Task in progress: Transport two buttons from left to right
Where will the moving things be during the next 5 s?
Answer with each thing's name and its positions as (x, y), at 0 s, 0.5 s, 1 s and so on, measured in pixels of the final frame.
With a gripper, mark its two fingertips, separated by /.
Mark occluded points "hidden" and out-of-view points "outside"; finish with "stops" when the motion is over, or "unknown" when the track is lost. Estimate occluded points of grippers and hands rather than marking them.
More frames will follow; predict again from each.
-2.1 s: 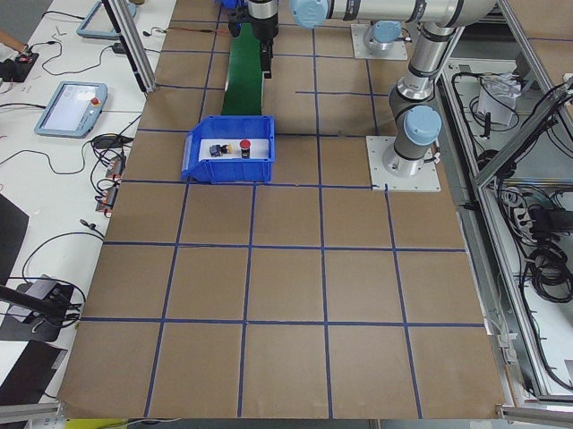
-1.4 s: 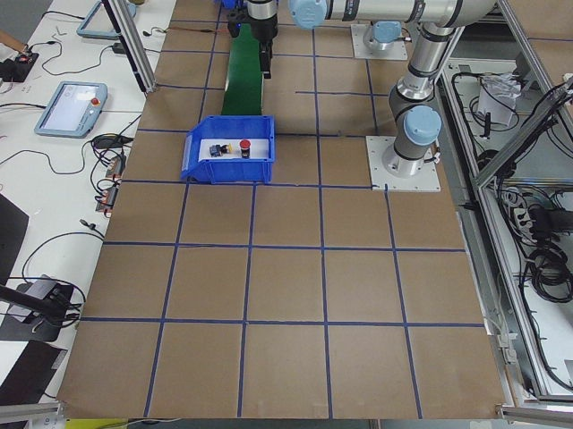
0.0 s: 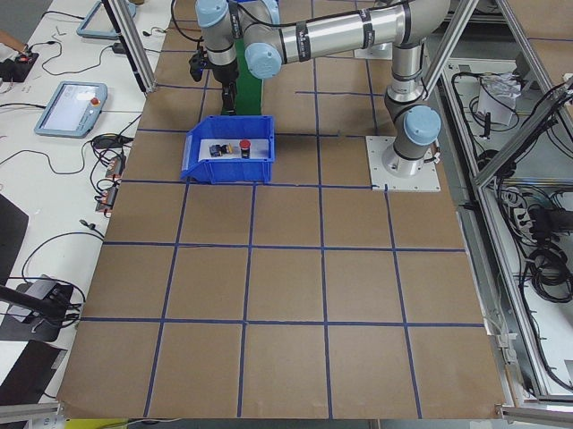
red-capped push button: (245, 148) (245, 148) (245, 148) (245, 148) (245, 148) (244, 143) (242, 138) (240, 124) (238, 104) (237, 96) (237, 98)
robot's left gripper: (233, 115)/(234, 96) (232, 136)/(233, 117) (240, 147)/(240, 128) (243, 154)/(243, 135) (243, 157)/(243, 139) (246, 152)/(246, 144) (243, 145)/(243, 138) (241, 116)/(242, 108) (241, 91)/(243, 85) (236, 100)/(237, 93) (237, 101)/(238, 94)

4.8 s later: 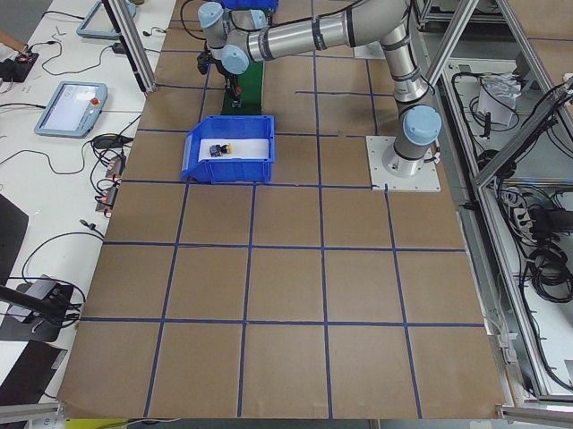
robot's left gripper: (237, 100)/(237, 94) (237, 101)/(238, 89) (227, 90)/(229, 73) (220, 105)/(224, 87) (217, 124)/(223, 105) (220, 136)/(225, 116) (223, 140)/(227, 119) (227, 152)/(228, 133) (227, 150)/(227, 132) (226, 153)/(225, 134) (227, 158)/(223, 140)

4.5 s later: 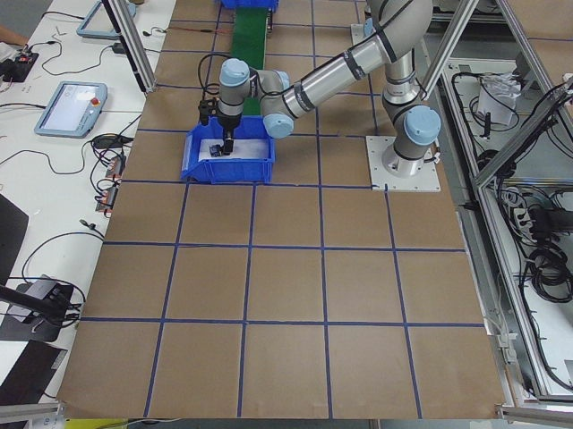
yellow-capped push button: (220, 150) (220, 150) (220, 150) (220, 151) (221, 151) (221, 152) (220, 151) (222, 144) (228, 127) (234, 112) (240, 97)
robot's left gripper: (227, 154)/(225, 135) (227, 158)/(223, 140) (224, 160)/(220, 141) (224, 161)/(221, 145) (225, 158)/(223, 149) (230, 157)/(228, 148) (228, 154)/(227, 148) (228, 151)/(226, 144) (234, 136)/(231, 129) (247, 101)/(243, 95) (257, 76)/(251, 71)

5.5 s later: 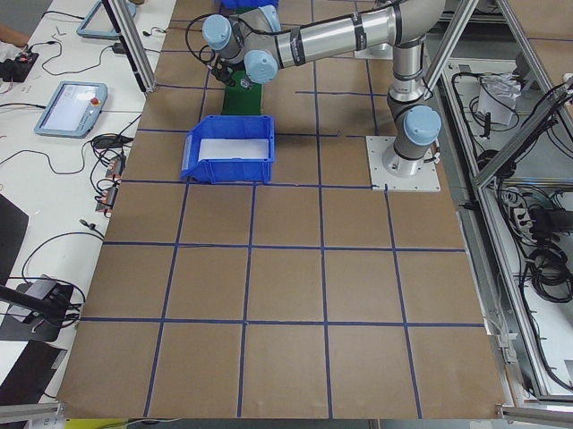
robot's left gripper: (255, 75)/(249, 71) (252, 78)/(246, 74) (250, 80)/(244, 76) (254, 88)/(249, 84) (250, 83)/(244, 79) (240, 82)/(234, 78) (240, 75)/(233, 72) (239, 75)/(232, 72) (241, 75)/(234, 72) stops

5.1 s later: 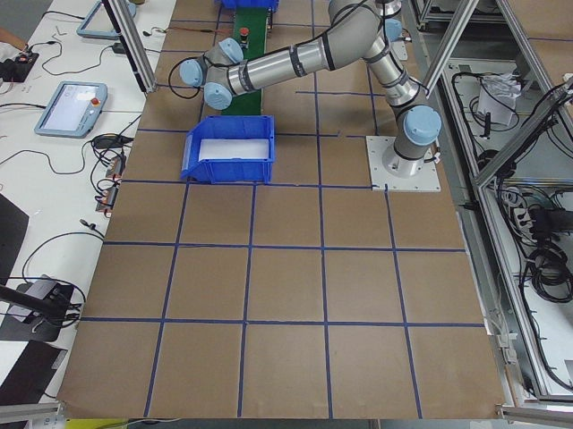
robot's left gripper: (245, 74)/(238, 71) (249, 75)/(237, 70) (250, 74)/(236, 69) (250, 72)/(235, 66) (250, 76)/(231, 66) (254, 83)/(237, 70) (271, 85)/(258, 69) (261, 77)/(259, 58) (256, 68)/(257, 50) (254, 69)/(255, 51) (263, 60)/(265, 41)
robot's right gripper: outside outside (245, 10)/outside (246, 23)/(247, 12) (245, 30)/(246, 19) (244, 31)/(245, 22) (241, 20)/(241, 15) outside outside outside outside

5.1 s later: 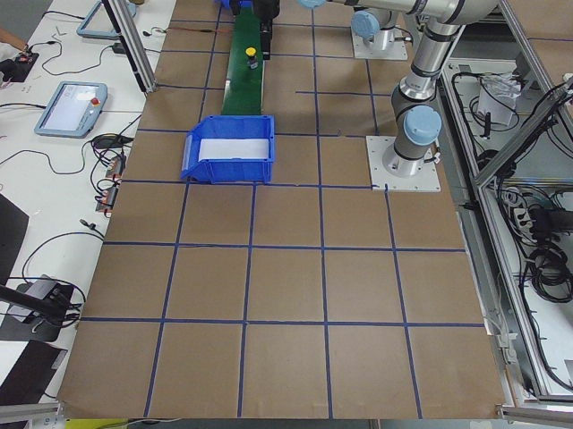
yellow-capped push button: (252, 58) (252, 56) (252, 54) (252, 52) (253, 49) (253, 47) (253, 46) (253, 44) (254, 42) stops
robot's right gripper: outside outside outside outside outside outside (268, 5)/(247, 4) (271, 15)/(252, 14) (268, 15)/(249, 15) (265, 15)/(246, 15) (265, 24)/(246, 24)

